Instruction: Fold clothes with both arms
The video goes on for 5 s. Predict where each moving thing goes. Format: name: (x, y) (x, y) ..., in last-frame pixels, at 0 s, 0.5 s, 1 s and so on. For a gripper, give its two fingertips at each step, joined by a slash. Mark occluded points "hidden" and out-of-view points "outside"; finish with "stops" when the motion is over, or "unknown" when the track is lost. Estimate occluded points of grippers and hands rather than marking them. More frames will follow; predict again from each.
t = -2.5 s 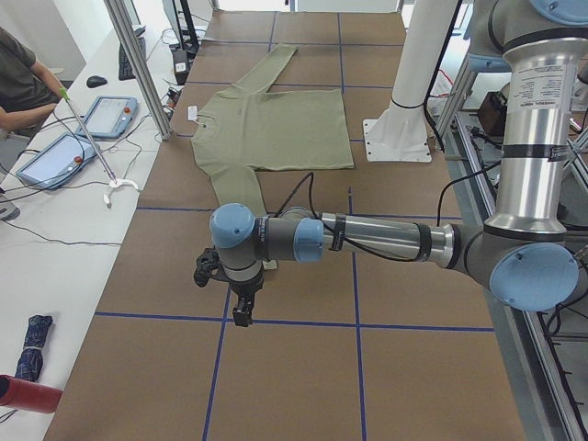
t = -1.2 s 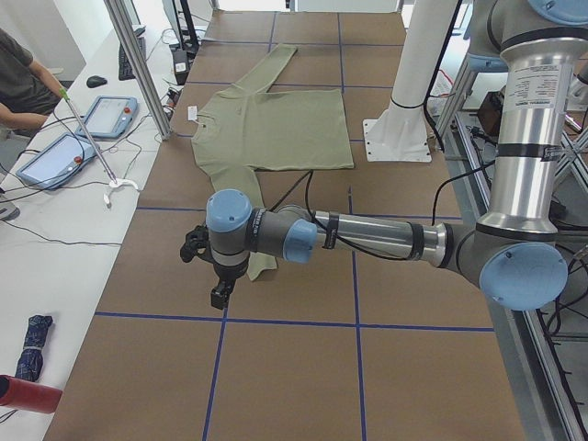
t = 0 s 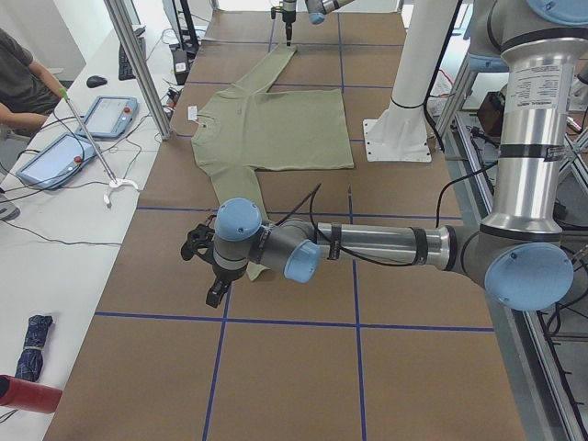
robot's right gripper: (290, 46)/(289, 39) (291, 47)/(291, 40) (291, 48)/(291, 41) (291, 49)/(291, 42) (291, 49)/(290, 46) (286, 48)/(286, 48) (264, 48)/(264, 48) (239, 71)/(239, 70) (236, 111)/(236, 111) (253, 137)/(253, 137) (258, 151)/(256, 147)

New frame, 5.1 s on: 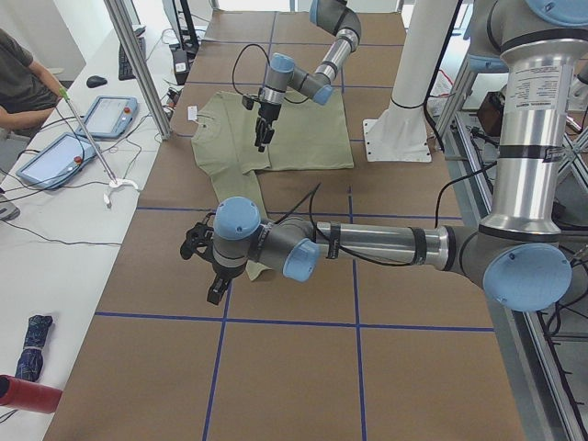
robot's left gripper: (218, 297)/(234, 268) (224, 288)/(233, 258) (253, 274)/(253, 247) (265, 272)/(261, 248) (265, 278)/(260, 254) (264, 280)/(260, 257) (263, 273)/(261, 264) (264, 257)/(263, 257) (251, 212)/(251, 212) (236, 152)/(236, 152) (241, 100)/(240, 100)
robot's right gripper: (259, 152)/(256, 148) (261, 144)/(258, 134) (260, 98)/(262, 86) (261, 64)/(261, 54) (262, 58)/(262, 48) (263, 57)/(263, 47) (264, 56)/(264, 46) (265, 54)/(266, 44) (273, 47)/(273, 37) (283, 42)/(282, 32) (287, 40)/(286, 31)

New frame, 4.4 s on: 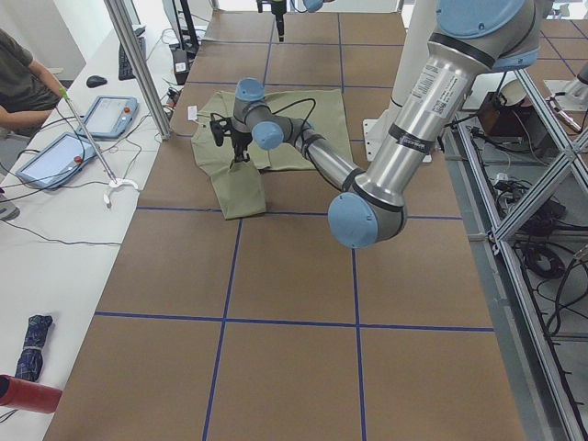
robot's left gripper: (238, 164)/(238, 164) (236, 109)/(236, 109) (263, 88)/(263, 88) (269, 90)/(269, 90) (280, 76)/(279, 76) (280, 81)/(274, 67) (278, 99)/(273, 81) (285, 119)/(285, 101) (297, 133)/(299, 115) (302, 139)/(303, 120) (303, 139)/(304, 120)
robot's right gripper: (282, 42)/(280, 33) (286, 40)/(285, 31) (287, 41)/(286, 31) (287, 41)/(286, 32) (286, 41)/(285, 32) (285, 41)/(284, 32) (282, 45)/(282, 36) (292, 62)/(294, 54) (319, 81)/(320, 73) (336, 95)/(336, 85) (339, 96)/(339, 87)

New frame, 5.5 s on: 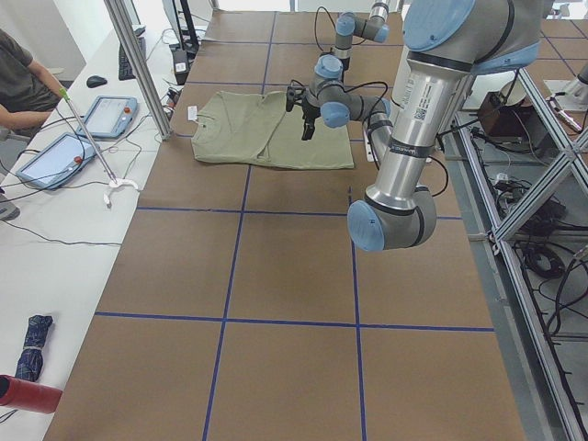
robot's left gripper: (304, 140)/(305, 120) (304, 140)/(305, 121) (311, 146)/(311, 127) (343, 159)/(339, 141) (352, 167)/(348, 153) (350, 171)/(346, 156) (349, 171)/(345, 159) (348, 170)/(346, 163) (347, 165)/(347, 165) (350, 154)/(350, 153) (370, 141)/(370, 141)
robot's right gripper: (339, 96)/(339, 89) (338, 94)/(339, 91) (338, 92)/(338, 91) (337, 89)/(337, 89) (336, 89)/(336, 89) (336, 89)/(336, 89) (335, 89)/(335, 89) (335, 89)/(335, 89) (335, 89)/(335, 88) (337, 85)/(337, 85) (354, 70)/(354, 70)

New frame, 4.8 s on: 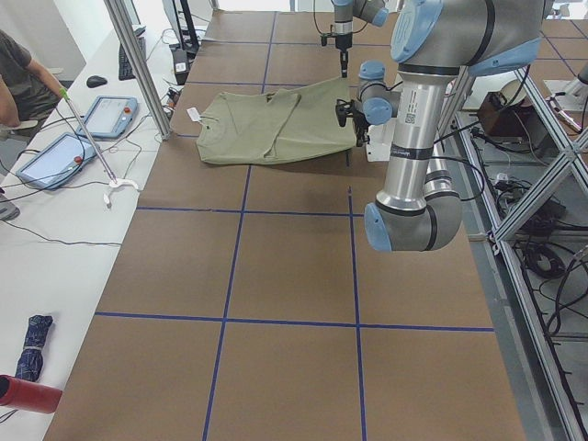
olive green long-sleeve shirt: (278, 125) (285, 127) (289, 130) (275, 131) (270, 131) (266, 131) stops
robot's left gripper: (359, 146)/(359, 146) (378, 139)/(378, 138) (358, 139)/(358, 139) (312, 139)/(312, 138) (274, 143)/(274, 143) (246, 157)/(246, 157) (240, 165)/(240, 165) (235, 161)/(235, 160) (229, 162)/(229, 162) (228, 167)/(227, 158) (231, 157)/(231, 141)
robot's right gripper: (345, 78)/(345, 78) (360, 64)/(360, 64) (342, 68)/(342, 68) (301, 64)/(301, 64) (266, 72)/(266, 72) (253, 79)/(254, 78) (247, 75)/(247, 75) (242, 77)/(242, 77) (237, 80)/(237, 80) (236, 83)/(241, 79) (252, 86)/(258, 80)

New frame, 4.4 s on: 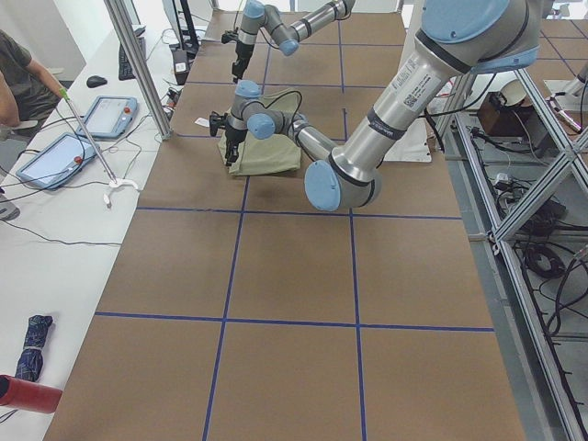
olive green long-sleeve shirt: (262, 132) (262, 132) (262, 132) (262, 132) (263, 132) (271, 128) (279, 124) (300, 116) (309, 113) stops
robot's left gripper: (229, 165)/(228, 160) (229, 161)/(228, 145) (238, 147)/(238, 130) (241, 146)/(240, 129) (241, 147)/(241, 129) (242, 147)/(241, 130) (242, 148)/(241, 130) (242, 148)/(242, 131) (260, 148)/(259, 131) (307, 146)/(300, 130) (318, 153)/(310, 138)
robot's right gripper: (236, 83)/(240, 80) (245, 85)/(251, 79) (275, 87)/(280, 80) (290, 96)/(293, 88) (293, 98)/(295, 94) (299, 93)/(300, 93) (337, 84)/(337, 84) (366, 83)/(365, 81) (356, 78)/(354, 73) (331, 71)/(331, 66) (325, 71)/(325, 67)

